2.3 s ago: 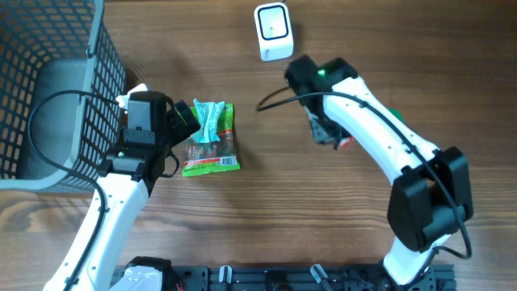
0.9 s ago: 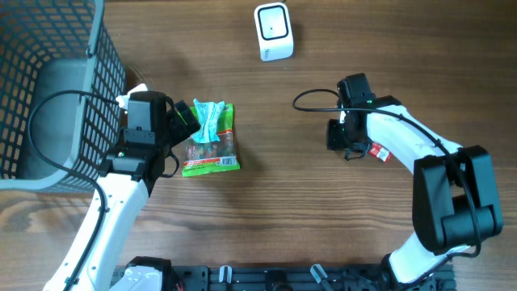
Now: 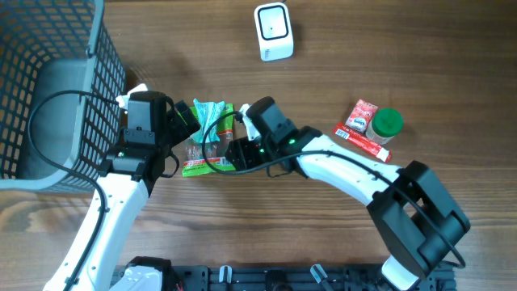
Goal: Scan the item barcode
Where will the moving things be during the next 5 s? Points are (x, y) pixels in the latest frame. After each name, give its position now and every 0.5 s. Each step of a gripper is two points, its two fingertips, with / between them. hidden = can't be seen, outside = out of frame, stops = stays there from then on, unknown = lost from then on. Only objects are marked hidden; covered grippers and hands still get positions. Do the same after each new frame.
teal packet: (208, 121) (208, 121) (215, 126) (233, 137) (253, 139) (247, 144) (249, 146) (282, 141) (284, 141) (281, 141) (279, 139)
right gripper: (229, 144)/(235, 167) (219, 133)/(224, 154) (219, 125)/(224, 145) (237, 121)/(239, 144) (275, 122)/(276, 150) (246, 139)/(250, 164) (241, 141)/(244, 164) (272, 131)/(273, 154) (291, 124)/(295, 132) (263, 145)/(262, 165) (276, 147)/(275, 165)

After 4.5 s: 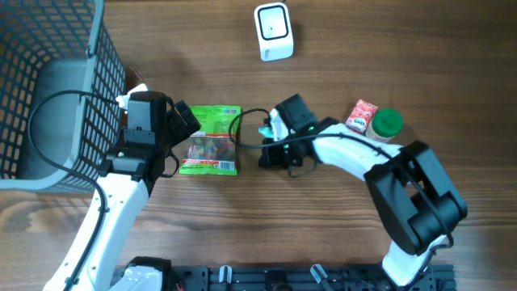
right gripper: (263, 145)/(262, 165) (276, 147)/(275, 165) (289, 148)/(288, 164) (298, 128)/(295, 149) (296, 119)/(295, 131) (271, 134)/(271, 141) (264, 143)/(263, 151) (266, 139)/(265, 146) (269, 133)/(269, 140) stops

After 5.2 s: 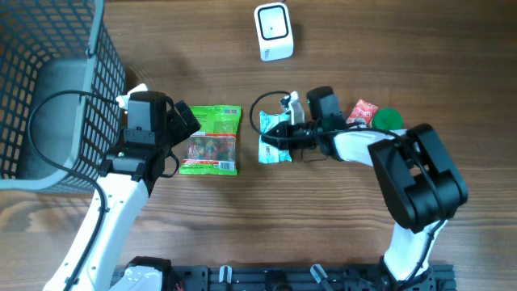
teal packet: (275, 137) (275, 137) (275, 138) (275, 138) (279, 136) (287, 132) (287, 132) (285, 133) (285, 132) stops
right gripper: (264, 133)/(264, 141) (265, 111)/(265, 120) (273, 98)/(272, 114) (277, 114)/(276, 130) (280, 113)/(281, 132) (285, 116)/(288, 137) (282, 128)/(283, 147) (279, 136)/(278, 152) (295, 131)/(295, 151) (301, 122)/(300, 137) (297, 116)/(296, 127)

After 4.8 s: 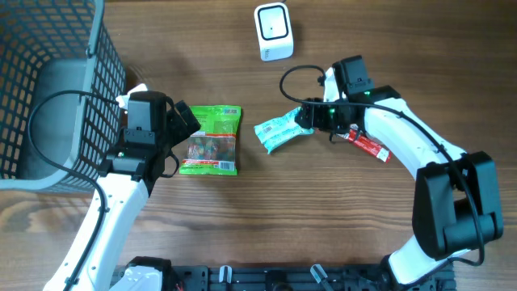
teal packet: (284, 130) (277, 133) (278, 96) (317, 2) (296, 3) (275, 12) (292, 6) (312, 129) (320, 149) (324, 146) (333, 144)
green Haribo candy bag: (211, 140) (211, 140) (211, 140) (211, 140) (211, 140) (211, 140) (211, 140) (211, 140) (211, 140) (216, 140) (231, 140)
right gripper: (300, 114)/(299, 124) (293, 119)/(291, 133) (296, 92)/(297, 99) (338, 4)/(338, 15) (297, 11)/(303, 18) (282, 18)/(288, 23) (296, 12)/(302, 18) (312, 119)/(319, 124) (293, 123)/(299, 138) (249, 112)/(250, 136) (241, 132)/(243, 151)

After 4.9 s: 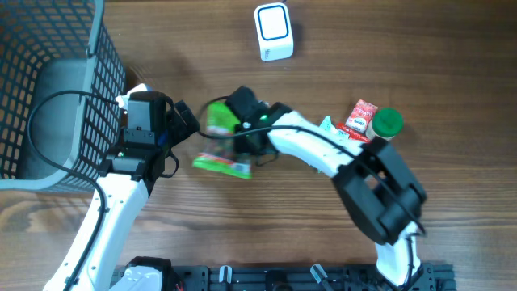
teal packet: (331, 144) (338, 145) (346, 147) (350, 148) stops
green Haribo candy bag: (228, 141) (244, 138) (259, 134) (269, 133) (269, 133) (269, 133) (269, 133) (276, 138) (279, 140) (279, 140) (284, 135)
left gripper: (183, 103)/(198, 127) (183, 103)/(198, 127) (183, 103)/(198, 127) (183, 103)/(198, 127) (183, 103)/(198, 127) (183, 101)/(198, 125) (209, 112)/(220, 137) (235, 123)/(241, 148) (242, 116)/(248, 142) (250, 120)/(255, 145) (237, 114)/(242, 140)
right gripper: (234, 133)/(236, 151) (267, 128)/(269, 148) (300, 122)/(302, 146) (315, 114)/(318, 137) (309, 107)/(311, 128) (307, 107)/(309, 128) (301, 107)/(304, 127) (289, 107)/(294, 124) (282, 114)/(283, 128) (281, 120)/(280, 133) (286, 119)/(285, 131)

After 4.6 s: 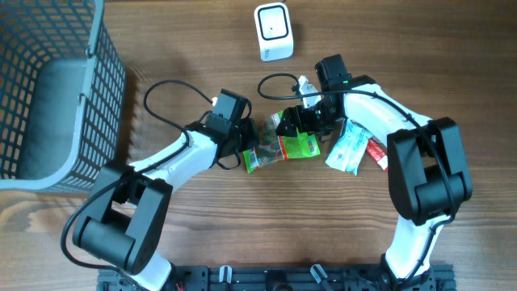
green Haribo candy bag: (279, 140) (285, 134) (290, 129) (296, 123) hidden hidden (276, 6) (276, 11) (295, 57) (314, 103) (318, 138)
left gripper: (252, 121)/(256, 146) (233, 112)/(238, 138) (215, 103)/(220, 130) (196, 95)/(202, 121) stops
right gripper: (281, 120)/(279, 133) (287, 119)/(287, 130) (293, 118)/(294, 126) (299, 116)/(301, 123) (303, 55)/(308, 59) (279, 4)/(285, 6) (279, 8)/(286, 10) (282, 12)/(289, 15) (296, 54)/(303, 59) (311, 96)/(317, 103) (313, 114)/(318, 124)

